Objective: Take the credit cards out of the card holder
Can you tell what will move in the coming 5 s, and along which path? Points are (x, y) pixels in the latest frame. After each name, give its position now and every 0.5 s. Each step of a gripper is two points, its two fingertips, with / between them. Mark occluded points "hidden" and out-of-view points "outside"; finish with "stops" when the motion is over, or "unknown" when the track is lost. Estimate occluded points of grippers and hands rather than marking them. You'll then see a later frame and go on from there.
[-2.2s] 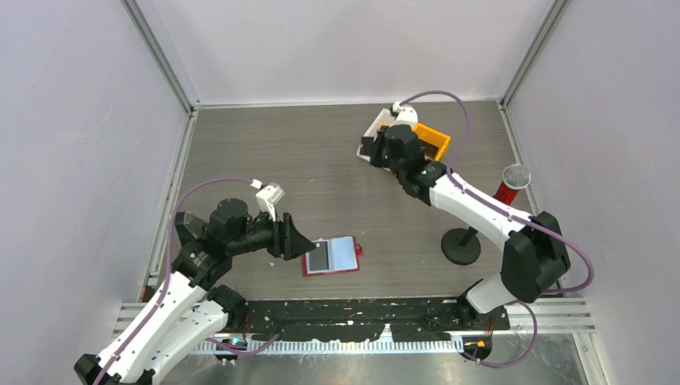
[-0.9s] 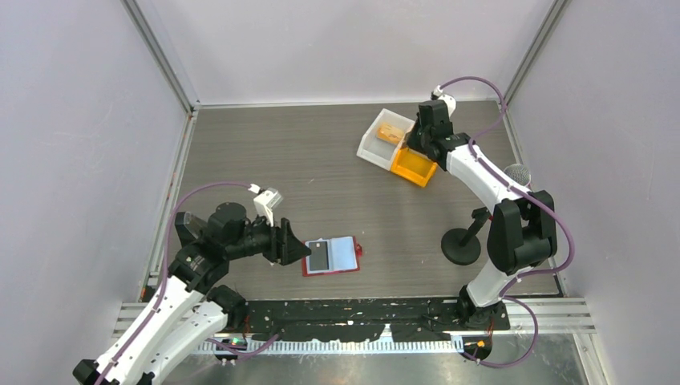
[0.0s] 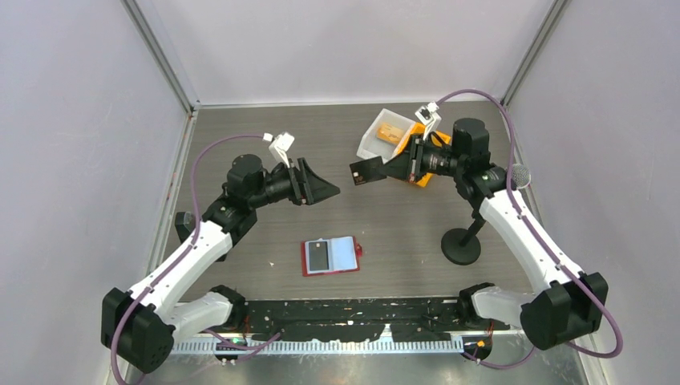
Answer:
black credit card: (368, 171) (364, 175) (365, 172) (368, 159) (372, 136) (377, 112) (404, 90) (440, 81) (405, 96) (403, 113) (413, 125)
robot's left gripper: (328, 188)/(339, 189) (342, 179)/(347, 180) (352, 173)/(352, 173) (352, 172)/(352, 172) (333, 178)/(339, 177) (316, 186)/(326, 187) (309, 195)/(321, 197) (308, 199)/(320, 201) (300, 207)/(312, 210) (289, 217)/(303, 222) (288, 219)/(302, 223)
robot's right gripper: (379, 170)/(380, 170) (376, 175)/(376, 175) (378, 175)/(380, 174) (382, 172)/(382, 172) (379, 161)/(379, 161) (379, 133)/(380, 133) (429, 89)/(429, 89) (456, 87)/(457, 87) (410, 99)/(411, 100) (406, 119)/(406, 119) (416, 127)/(417, 128)

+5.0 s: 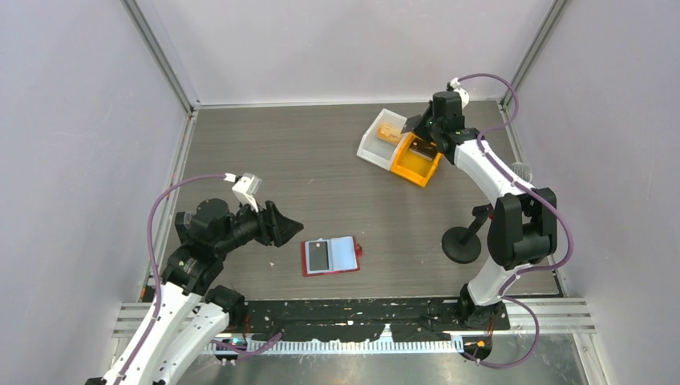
black credit card: (412, 124) (422, 141) (423, 144) (422, 144) (422, 144) (422, 143) (422, 142) (422, 141) (423, 144) stops
robot's right gripper: (416, 127)/(417, 128) (421, 138)/(422, 138) (419, 141)/(420, 142) (421, 141)/(422, 141) (422, 141)/(423, 142) (424, 140)/(425, 140) (424, 139)/(426, 140) (427, 139)/(431, 141) (429, 138)/(435, 141) (429, 124)/(436, 127) (393, 135)/(402, 136)

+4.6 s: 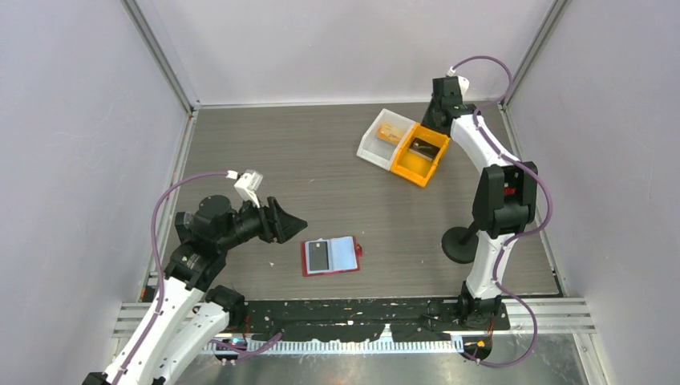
robot's left gripper: (292, 218)/(306, 221) (290, 225)/(305, 227) (288, 239)/(304, 238) (296, 247)/(308, 245) (306, 252)/(310, 251) stops
robot's right gripper: (426, 124)/(433, 127) (384, 141)/(393, 141) (359, 204)/(367, 203) (328, 240)/(335, 239) (322, 246)/(327, 246) (324, 251)/(331, 251) (324, 253)/(331, 252) (325, 252)/(334, 252) (327, 252)/(330, 252) (330, 250)/(330, 250) (333, 249)/(334, 249)

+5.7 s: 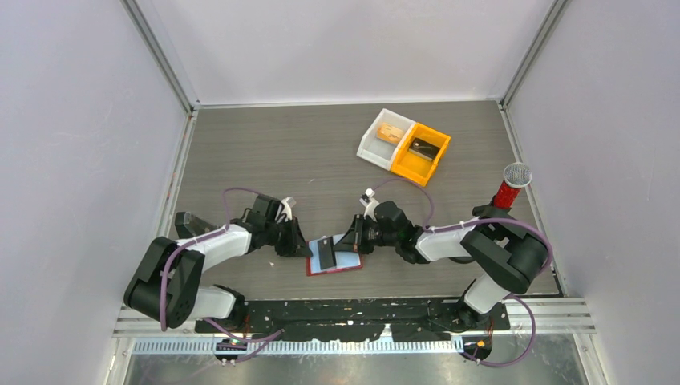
black credit card: (327, 253) (337, 247) (346, 239) (344, 248) (343, 254) (344, 241) (343, 223) (342, 211) (339, 208) (342, 196) (363, 170)
robot's left gripper: (310, 254)/(311, 253) (310, 254)/(312, 253) (311, 238)/(320, 237) (318, 234)/(327, 237) (336, 243)/(338, 244) (339, 233)/(339, 233) (335, 213)/(335, 213) (329, 201)/(329, 201) (327, 201)/(327, 201) (320, 208)/(326, 204) (308, 211)/(326, 209)
robot's right gripper: (334, 248)/(335, 249) (344, 246)/(345, 246) (353, 234)/(354, 234) (351, 248)/(351, 248) (349, 247)/(349, 247) (349, 236)/(356, 233) (353, 218)/(360, 220) (350, 216)/(357, 220) (347, 216)/(348, 217) (350, 215)/(350, 215) (363, 177)/(364, 177)

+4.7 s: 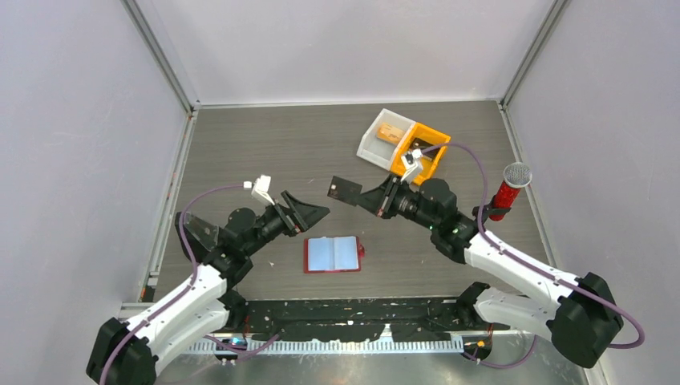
black credit card: (344, 190) (377, 156) (408, 144) (419, 143) stops
robot's left gripper: (314, 213)/(327, 208) (298, 211)/(319, 213) (277, 219)/(303, 225) (271, 221)/(299, 226) (272, 225)/(300, 229) (273, 228)/(301, 232) stops
robot's right gripper: (354, 198)/(355, 198) (380, 162)/(381, 162) (411, 148)/(412, 148) (420, 145)/(420, 145) (422, 143)/(423, 144) (422, 145)/(423, 146) (421, 141)/(422, 141) (421, 143)/(421, 143) (422, 142)/(423, 143) (424, 141)/(428, 143) (427, 138)/(434, 142)

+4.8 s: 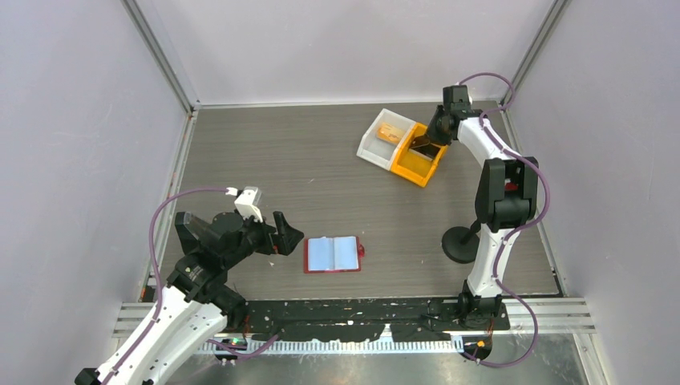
robot's left gripper: (276, 229)/(303, 233) (277, 229)/(303, 233) (278, 231)/(304, 234) (274, 232)/(300, 233) (270, 235)/(295, 233) (254, 236)/(280, 229) stops
robot's right gripper: (426, 139)/(432, 142) (430, 136)/(438, 139) (420, 130)/(429, 133) (386, 137)/(396, 137) (338, 215)/(357, 211) (307, 245)/(330, 240) (304, 254)/(327, 249) (308, 254)/(331, 249) (312, 253)/(327, 249) (313, 252)/(325, 249) (312, 236)/(339, 228)

